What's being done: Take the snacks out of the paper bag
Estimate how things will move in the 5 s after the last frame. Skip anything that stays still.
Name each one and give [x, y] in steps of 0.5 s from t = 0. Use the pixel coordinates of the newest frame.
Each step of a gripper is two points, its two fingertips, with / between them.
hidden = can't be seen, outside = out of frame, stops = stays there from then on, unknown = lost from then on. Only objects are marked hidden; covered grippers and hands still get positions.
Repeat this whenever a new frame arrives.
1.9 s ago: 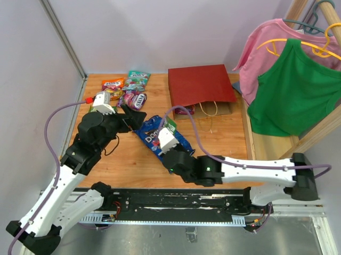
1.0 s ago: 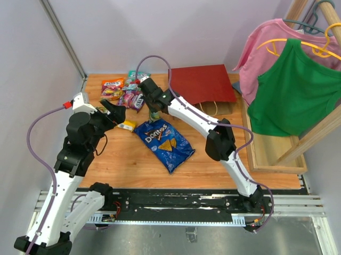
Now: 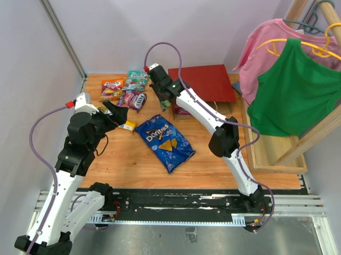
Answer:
green candy bag: [166, 101] [167, 98] [165, 100] [156, 110] [154, 109] [154, 108] [154, 108] [157, 108] [157, 101] [157, 93] [157, 93]
robot's left gripper: [109, 114]/[126, 107] [111, 114]/[127, 108] [112, 114]/[128, 108] [111, 115]/[128, 109] [126, 133]/[139, 127] [136, 130]/[146, 125] [140, 114]/[149, 110] [143, 112]/[148, 110] [147, 96]/[147, 96] [143, 89]/[157, 85] [128, 88]/[144, 84]
robot's right gripper: [164, 96]/[165, 95] [169, 96]/[170, 96] [162, 99]/[163, 98] [148, 101]/[164, 92] [174, 101]/[190, 94] [196, 135]/[210, 130] [203, 141]/[218, 137] [205, 141]/[221, 136] [207, 142]/[222, 138] [204, 146]/[221, 141] [199, 152]/[216, 147]

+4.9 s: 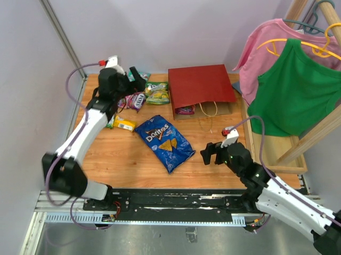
purple candy bag: [185, 108] [185, 108] [185, 108] [185, 108] [185, 108] [185, 108] [185, 107] [185, 107] [185, 109] [186, 112] [187, 118]
robot's left gripper: [128, 85]/[145, 81] [129, 122]/[144, 119] [131, 126]/[144, 124] stops
robot's right gripper: [201, 151]/[218, 147] [190, 142]/[204, 141] [190, 125]/[194, 128] [189, 107]/[191, 114] [190, 106]/[191, 113] [190, 109]/[190, 114] [188, 104]/[188, 113] [188, 106]/[188, 111] [190, 110]/[190, 111] [192, 115]/[192, 116] [193, 124]/[193, 125]

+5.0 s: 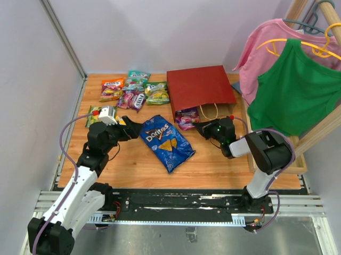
purple candy bag: [187, 118] [201, 122] [202, 130] [173, 133] [136, 161] [127, 162] [113, 154] [113, 150] stops
robot's left gripper: [128, 126]/[142, 124] [128, 126]/[142, 124] [130, 126]/[143, 123] [123, 121]/[136, 116] [112, 125]/[126, 117] [111, 125]/[126, 117] [113, 123]/[128, 117] [114, 123]/[129, 118] [111, 123]/[126, 118] [112, 122]/[127, 118] [121, 122]/[135, 119]
robot's right gripper: [193, 124]/[193, 125] [204, 123]/[204, 124] [212, 130]/[212, 131] [178, 137]/[179, 137] [144, 160]/[145, 160] [139, 161]/[140, 161] [127, 153]/[128, 153] [124, 148]/[124, 148] [119, 149]/[132, 148] [157, 159]/[167, 156] [179, 155]/[184, 152]

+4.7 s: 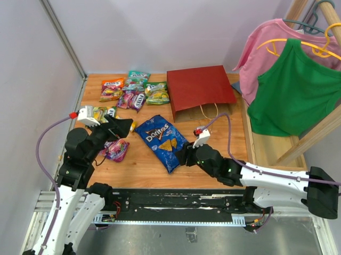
blue Doritos bag: [165, 143] [163, 142] [160, 141] [160, 140] [158, 141] [151, 149] [148, 149] [148, 150] [149, 148] [145, 143] [145, 142]
robot's right gripper: [175, 152]/[183, 150] [174, 159]/[178, 156] [165, 155]/[166, 155] [164, 152]/[165, 152] [164, 148]/[164, 148] [146, 164]/[147, 164] [137, 158]/[143, 159] [139, 154]/[142, 154] [139, 151]/[140, 151] [134, 145]/[135, 145] [141, 135]/[146, 134]

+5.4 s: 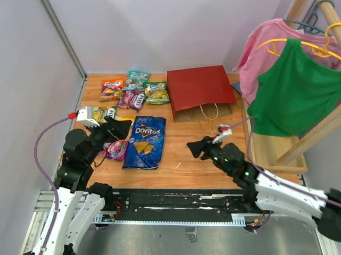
robot's left gripper: [115, 122]/[131, 120] [161, 136]/[173, 140] [197, 129]/[204, 131] [209, 118]/[218, 118] [201, 123]/[211, 123] [207, 119]/[217, 119] [213, 111]/[214, 111] [210, 108]/[210, 108] [211, 102]/[211, 102] [213, 101]/[213, 101] [213, 101]/[213, 101]
robot's right gripper: [188, 143]/[195, 141] [222, 143]/[227, 144] [228, 143]/[232, 144] [230, 143]/[235, 144] [231, 143]/[236, 144] [230, 142]/[235, 143] [229, 140]/[234, 141] [216, 135]/[225, 137] [214, 122]/[217, 125] [210, 102]/[212, 107] [211, 94]/[212, 103]

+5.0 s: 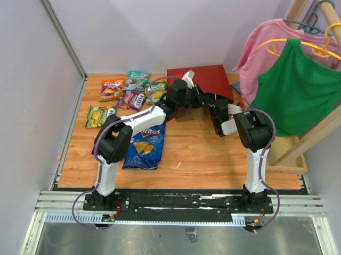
purple candy bag: hidden hidden hidden hidden hidden hidden hidden hidden [207, 114] [210, 133] [212, 148]
robot's left gripper: [213, 101]/[213, 101] [214, 98]/[214, 98] [215, 98]/[215, 98] [216, 96]/[216, 96] [214, 89]/[214, 89] [216, 93]/[217, 93] [216, 95]/[217, 95] [217, 95]/[217, 95] [215, 97]/[215, 97] [215, 99]/[215, 98] [213, 95]/[213, 95]
robot's right gripper: [211, 94]/[212, 103] [211, 95]/[211, 101] [212, 104]/[212, 111] [203, 101]/[203, 106] [201, 98]/[201, 105] [206, 95]/[206, 101] [208, 96]/[208, 96] [209, 103]/[209, 103] [205, 119]/[205, 119] [204, 139]/[204, 140] [216, 142]/[216, 142]

